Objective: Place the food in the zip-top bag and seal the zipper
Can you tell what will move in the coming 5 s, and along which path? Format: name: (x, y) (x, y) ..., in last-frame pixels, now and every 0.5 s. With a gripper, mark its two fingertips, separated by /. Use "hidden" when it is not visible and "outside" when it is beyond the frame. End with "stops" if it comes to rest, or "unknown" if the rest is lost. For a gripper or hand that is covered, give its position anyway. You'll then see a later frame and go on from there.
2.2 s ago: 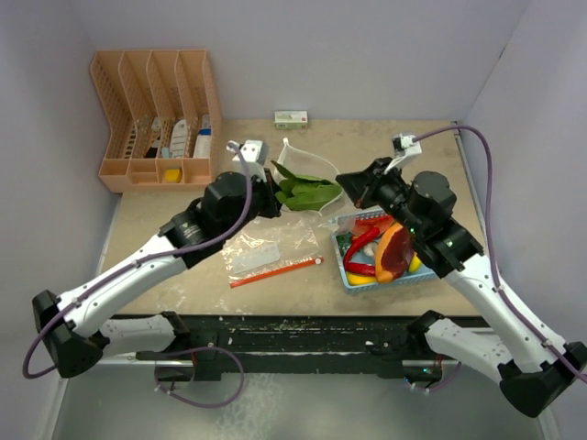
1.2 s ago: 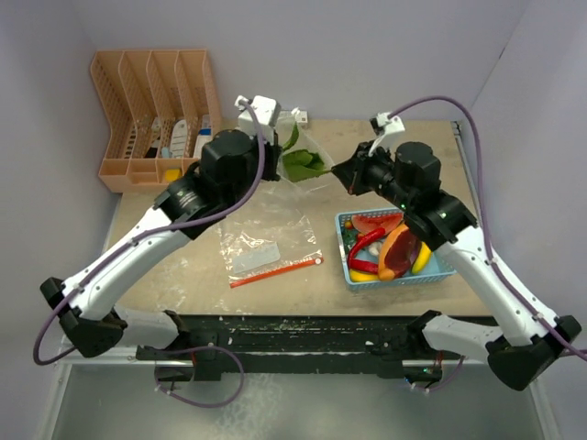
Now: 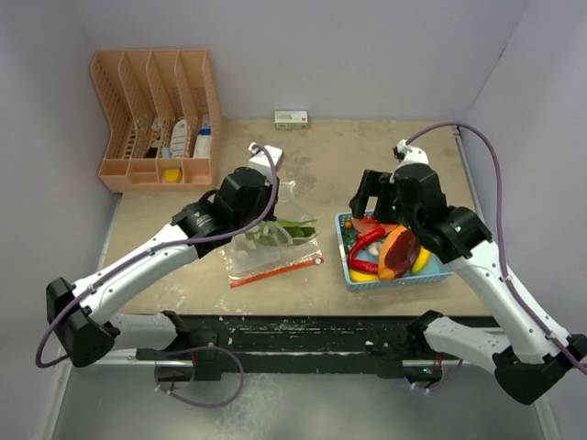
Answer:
clear zip bag with white dots: (279, 225) (278, 232) (281, 232) (281, 232) (281, 232) (280, 232) (280, 231) (291, 219) (295, 217) (313, 225) (321, 234)
green leafy vegetable: (283, 232) (280, 246) (288, 246) (289, 246) (288, 246) (287, 247) (287, 245) (293, 227) (299, 225) (315, 240) (332, 249)
orange and dark red meat slab: (398, 252) (398, 252) (398, 252) (394, 252) (390, 252) (399, 209) (350, 227) (338, 242) (333, 247) (331, 246) (333, 241)
robot's left gripper: (277, 197)/(277, 197) (271, 209)/(271, 209) (279, 211)/(279, 211) (280, 212)/(280, 212) (279, 213)/(279, 213) (277, 213)/(277, 213) (276, 210)/(276, 210) (289, 193)/(289, 193) (295, 194)/(295, 194) (313, 209)/(313, 209) (324, 220)/(324, 220)
robot's right gripper: (352, 201)/(385, 204) (375, 234)/(408, 247) (382, 254)/(413, 269) (381, 253)/(403, 265) (390, 253)/(392, 254) (397, 221)/(399, 222) (356, 239)/(358, 239) (347, 254)/(348, 253) (340, 257)/(342, 257) (337, 254)/(339, 253) (332, 242)/(335, 242)

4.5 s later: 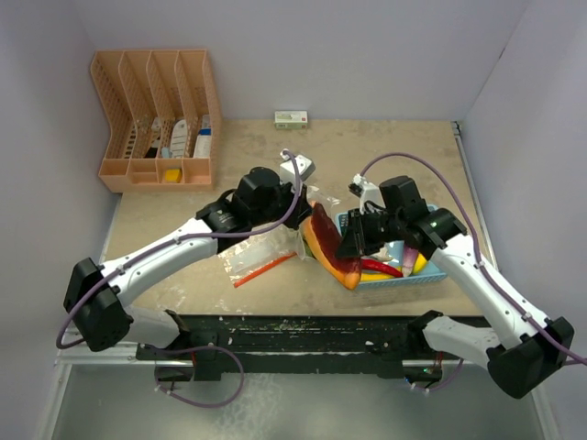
clear zip bag with white dots: (315, 225) (322, 234) (329, 243) (331, 242) (320, 252) (306, 245) (296, 240) (289, 244) (283, 248) (289, 244) (288, 249)
green leafy vegetable: (316, 241) (333, 250) (350, 258) (358, 253) (342, 258) (320, 260) (308, 262) (299, 267) stops
orange and dark red meat slab: (331, 246) (333, 241) (336, 237) (336, 236) (325, 249) (307, 246) (296, 245) (290, 251) (287, 253) (290, 251) (293, 255)
purple eggplant: (411, 249) (411, 249) (411, 249) (411, 249) (411, 249) (411, 249) (411, 249) (411, 249) (411, 248) (411, 240) (387, 221)
robot's left gripper: (314, 210)/(314, 210) (325, 221)/(325, 221) (338, 235)/(338, 235) (337, 246)/(337, 246) (338, 242)/(338, 242) (298, 217)/(298, 217) (287, 217)/(287, 217) (282, 222)/(282, 222) (281, 223)/(281, 223) (280, 222)/(280, 222) (293, 224)/(293, 224)
robot's right gripper: (337, 253)/(339, 252) (332, 242)/(334, 242) (335, 241)/(338, 241) (339, 230)/(344, 230) (332, 230)/(356, 226) (362, 225)/(385, 229) (383, 240)/(401, 248) (402, 240)/(418, 249) (407, 248)/(417, 253) (413, 233)/(423, 239) (380, 213)/(391, 217)

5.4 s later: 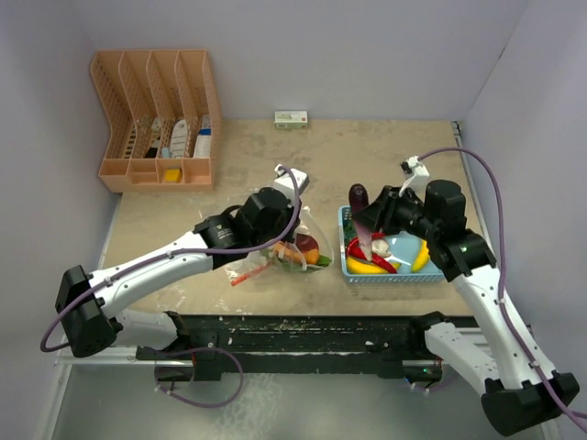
clear zip bag with white dots: (295, 246) (298, 244) (307, 241) (313, 239) (315, 239) (316, 243) (315, 244) (312, 238) (295, 238) (304, 237) (297, 244)
green leafy vegetable: (305, 261) (307, 261) (315, 260) (322, 259) hidden (327, 261) (328, 263) (323, 257) (309, 253) (314, 263) (311, 262)
orange and dark red meat slab: (298, 251) (300, 250) (306, 247) (310, 245) (311, 246) (314, 249) (314, 251) (313, 244) (304, 242) (306, 244) (304, 251)
purple eggplant: (361, 220) (339, 245) (329, 250) (327, 249) (327, 247) (323, 243) (318, 243) hidden hidden hidden hidden
robot's left gripper: (299, 220)/(299, 220) (302, 217)/(302, 217) (306, 214)/(306, 214) (314, 213)/(314, 213) (317, 216)/(317, 216) (318, 220)/(318, 220) (319, 223)/(319, 223) (307, 208)/(307, 208) (302, 212)/(302, 212) (297, 214)/(297, 214) (293, 217)/(293, 217)
robot's right gripper: (355, 214)/(364, 213) (326, 252)/(334, 249) (317, 241)/(326, 239) (319, 247)/(328, 244) (317, 239)/(327, 238) (314, 236)/(329, 235) (318, 229)/(342, 226) (354, 234)/(378, 235) (362, 254)/(386, 256) (367, 251)/(376, 252) (385, 236)/(394, 240)

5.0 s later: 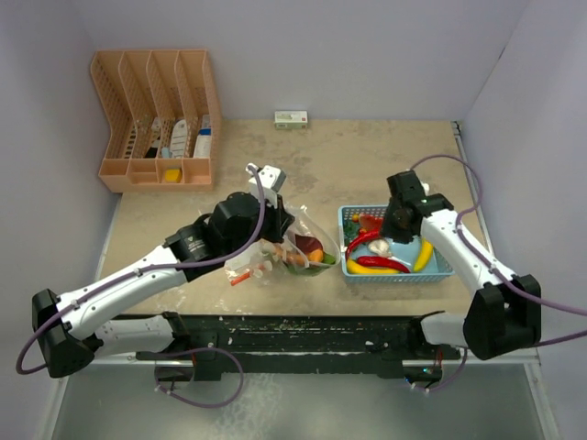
white garlic bulb: (379, 247) (379, 247) (379, 247) (366, 236) (349, 222) (327, 219) (310, 242) (306, 233) (311, 243) (313, 252) (312, 250)
curved red chili pepper: (364, 238) (364, 238) (364, 238) (370, 243) (378, 248) stops
robot's left gripper: (293, 217)/(293, 217) (291, 216)/(291, 216) (290, 219)/(290, 219) (290, 219)/(290, 219) (296, 222)/(296, 222) (302, 221)/(302, 221) stops
robot's right gripper: (384, 236)/(393, 239) (383, 247)/(398, 254) (384, 255)/(392, 259) (392, 248)/(392, 248) (385, 222)/(385, 222) (342, 231)/(342, 231) (323, 254)/(323, 254) (312, 240)/(314, 240) (312, 236)/(331, 233) (321, 240)/(344, 238) (320, 244)/(328, 243)

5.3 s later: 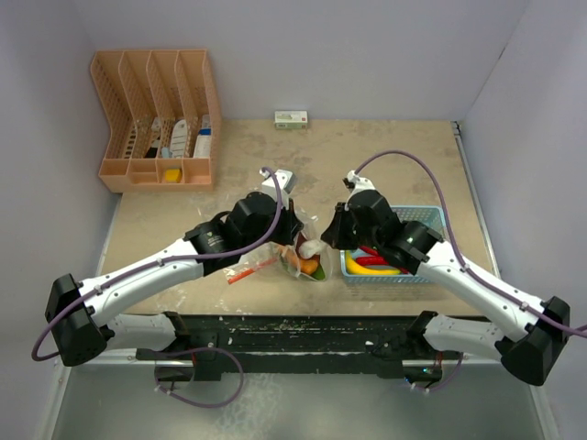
green leafy vegetable: (312, 269) (314, 270) (312, 270) (310, 271) (309, 273) (306, 269) (306, 259) (310, 256) (315, 262) stops
white garlic bulb: (311, 248) (299, 247) hidden hidden (302, 248) (301, 242) (292, 229) (286, 221) hidden (296, 225) (297, 225)
robot's left gripper: (303, 224)/(303, 224) (307, 227)/(307, 227) (306, 226)/(306, 226) (301, 225)/(301, 225) (298, 226)/(298, 226) (290, 226)/(290, 226) (275, 218)/(275, 218) (284, 231)/(284, 231) (316, 233)/(320, 235) (274, 205)/(302, 220) (231, 191)/(261, 189)
robot's right gripper: (324, 236)/(324, 236) (309, 236)/(309, 236) (301, 238)/(322, 236) (319, 247)/(334, 246) (318, 269)/(329, 268) (318, 247)/(318, 247) (299, 239)/(299, 239) (320, 229)/(320, 229) (318, 239)/(318, 239) stops

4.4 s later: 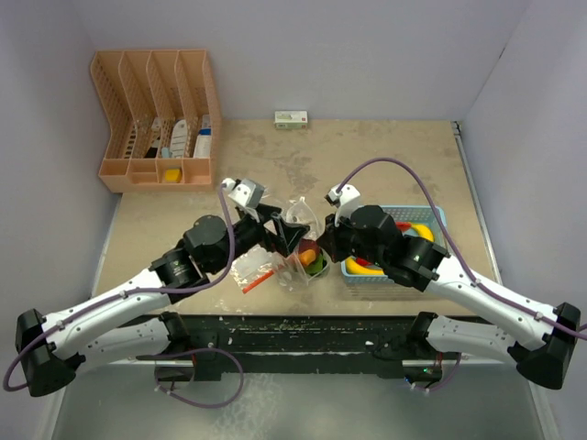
clear zip bag with white dots: (301, 245) (300, 245) (301, 246) (302, 247) (303, 248) (308, 249) (315, 251) (305, 248) (296, 250) stops
green leafy vegetable: (314, 263) (314, 263) (316, 266) (316, 267) (317, 267) (325, 266) (339, 264) (331, 257) (322, 256) stops
orange and dark red meat slab: (301, 253) (301, 253) (302, 255) (303, 256) (304, 257) (310, 259) (318, 261) (307, 257) (297, 258) stops
purple eggplant: hidden (290, 244) (290, 245) (290, 246) (291, 247) (296, 249) (302, 251) (295, 249) (288, 252) stops
white garlic bulb: (296, 225) (296, 225) (299, 227) (300, 228) (302, 230) (307, 232) (313, 235) (300, 229) (290, 229) hidden (288, 235)
robot's left gripper: (282, 208)/(308, 225) (230, 192)/(261, 191) (265, 180)/(286, 194) (279, 197)/(287, 216) (307, 203)/(304, 227) (319, 214)/(312, 238) (313, 233)/(313, 235) (291, 215)/(291, 215) (286, 236)/(286, 236) stops
robot's right gripper: (317, 240)/(317, 240) (317, 240)/(317, 240) (319, 244)/(319, 244) (318, 244)/(318, 244) (317, 243)/(317, 243) (320, 241)/(320, 241) (329, 233)/(329, 233) (327, 232)/(342, 225) (312, 234)/(335, 220) (284, 230)/(303, 214) (286, 231)/(304, 216)

